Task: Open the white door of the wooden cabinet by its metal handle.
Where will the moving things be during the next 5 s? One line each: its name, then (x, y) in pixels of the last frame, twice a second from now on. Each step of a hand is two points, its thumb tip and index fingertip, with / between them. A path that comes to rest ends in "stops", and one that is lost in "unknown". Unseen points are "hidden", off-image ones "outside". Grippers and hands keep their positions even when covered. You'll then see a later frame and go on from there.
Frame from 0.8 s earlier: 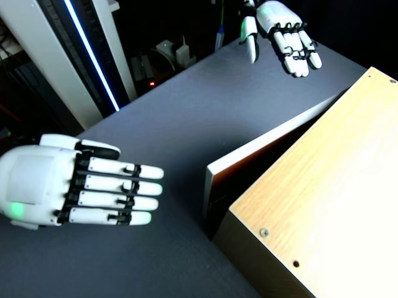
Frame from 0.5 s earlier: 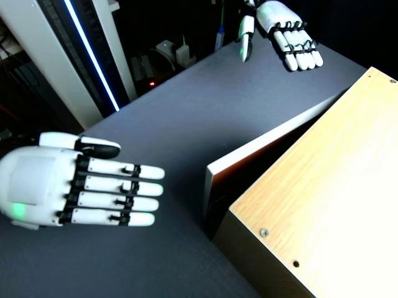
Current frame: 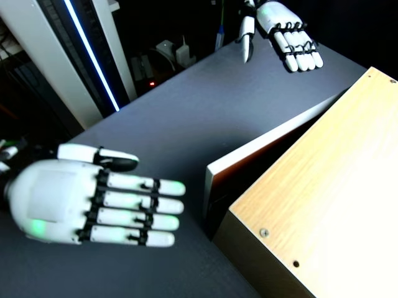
white cabinet door with brown inner face: (267, 160) (267, 160) (267, 159) (264, 153) (260, 141) (259, 131) (258, 121) (259, 113) (262, 107) (267, 100) (271, 96)
left robot hand: (138, 161)/(185, 189) (153, 166)/(201, 198) (163, 167)/(212, 202) (163, 157)/(214, 187) (159, 135)/(212, 156) (154, 116)/(208, 130) (149, 96)/(204, 105) (152, 89)/(204, 90) (159, 81)/(209, 78) (167, 70)/(215, 62) (173, 63)/(220, 53)
right robot hand: (246, 62)/(294, 71) (246, 62)/(295, 70) (247, 62)/(295, 70) (247, 61)/(294, 70) (247, 60)/(294, 69) (248, 60)/(295, 68) (249, 60)/(295, 68) (251, 60)/(296, 68) (248, 59)/(298, 68) (253, 62)/(297, 68) (256, 63)/(297, 68)

